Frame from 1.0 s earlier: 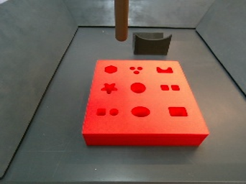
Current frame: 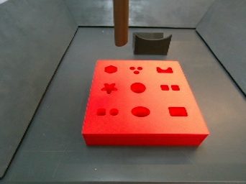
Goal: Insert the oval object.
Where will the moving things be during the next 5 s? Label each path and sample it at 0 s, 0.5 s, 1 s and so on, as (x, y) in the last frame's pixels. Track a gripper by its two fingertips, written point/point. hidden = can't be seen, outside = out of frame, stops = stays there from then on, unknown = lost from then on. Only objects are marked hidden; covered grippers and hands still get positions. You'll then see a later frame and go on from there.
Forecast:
brown oval peg: (121, 12) (122, 24) (123, 37) (121, 56) (121, 61) (126, 62) (139, 56) (150, 57) (158, 65) (153, 72) (149, 75)
gripper: outside outside (129, 10)/(113, 3) (121, 51)/(115, 39) (119, 51)/(118, 39) (121, 52)/(124, 40) (137, 43)/(138, 31) (150, 44)/(150, 32) (160, 55)/(158, 42) (156, 63)/(154, 50) (149, 68)/(148, 55)

